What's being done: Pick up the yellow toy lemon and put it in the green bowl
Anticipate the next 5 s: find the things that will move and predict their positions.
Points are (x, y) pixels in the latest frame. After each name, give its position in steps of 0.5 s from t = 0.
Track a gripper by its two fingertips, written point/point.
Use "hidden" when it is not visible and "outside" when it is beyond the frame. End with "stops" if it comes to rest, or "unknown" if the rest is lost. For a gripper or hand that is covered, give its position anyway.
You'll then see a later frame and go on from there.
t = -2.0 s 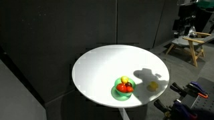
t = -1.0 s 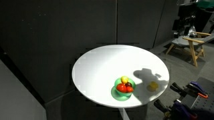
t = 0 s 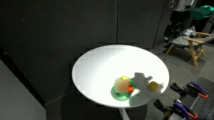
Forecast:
gripper: (175, 38)/(167, 43) (173, 46)/(166, 51) (171, 53)/(164, 58) (169, 57)/(162, 62) (169, 57)/(162, 62) (169, 61)/(163, 66) (164, 63)/(158, 68) (162, 67)/(156, 72) (162, 71)/(156, 77) (162, 73)/(155, 79) (162, 76)/(155, 81)

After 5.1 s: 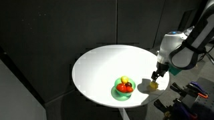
yellow toy lemon: (153, 85) (153, 85) (153, 85) (153, 85) (153, 85) (153, 85) (154, 85) (155, 84) (156, 84) (156, 80) (153, 77)
gripper: (162, 77)/(154, 82) (161, 78)/(153, 83) (160, 78)/(153, 83) (159, 78)/(152, 83) (159, 79)/(152, 84) (159, 80)/(152, 85) (159, 80)/(152, 85) (158, 82)/(153, 85) (159, 82)/(155, 85) (158, 77)/(154, 81) (155, 75)/(151, 79)

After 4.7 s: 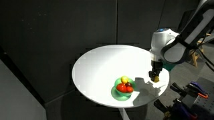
yellow toy lemon: (155, 79) (151, 77) (148, 76) (144, 75) (140, 75) (136, 77) (133, 79) (131, 83) stops
gripper: (157, 77)/(153, 80) (154, 74)/(150, 78) (149, 73)/(146, 77) (146, 71)/(142, 75) (142, 72)/(139, 76) (138, 74)/(135, 78) (134, 76)/(131, 81) (132, 77)/(130, 82) (134, 75)/(129, 83) (138, 72)/(133, 80) (144, 70)/(137, 77)

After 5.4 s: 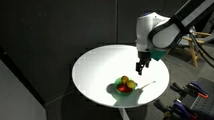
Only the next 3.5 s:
gripper: (147, 67)/(141, 74) (150, 64)/(143, 70) (153, 60)/(145, 66) (158, 60)/(151, 65) (166, 58)/(159, 64) (171, 55)/(162, 60) stops

